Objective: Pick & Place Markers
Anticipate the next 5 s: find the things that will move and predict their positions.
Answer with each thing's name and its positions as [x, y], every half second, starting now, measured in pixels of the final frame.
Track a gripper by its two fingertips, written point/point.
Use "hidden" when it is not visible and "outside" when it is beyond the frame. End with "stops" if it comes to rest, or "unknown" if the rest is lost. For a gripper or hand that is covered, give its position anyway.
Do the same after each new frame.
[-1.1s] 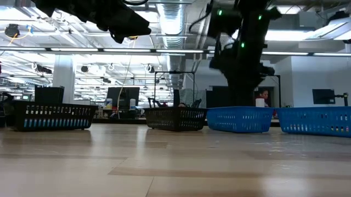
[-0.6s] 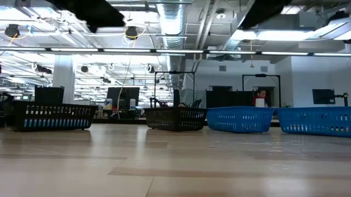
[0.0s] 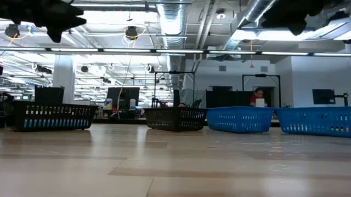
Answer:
robot's left gripper: [87, 23]/[85, 16] [86, 28]/[84, 22] [90, 40]/[88, 34] [93, 45]/[92, 39] [95, 53]/[94, 48] [96, 59]/[95, 55] stops
robot's right gripper: [263, 19]/[262, 26] [270, 26]/[265, 33] [279, 32]/[273, 39] [271, 51]/[268, 56] stops

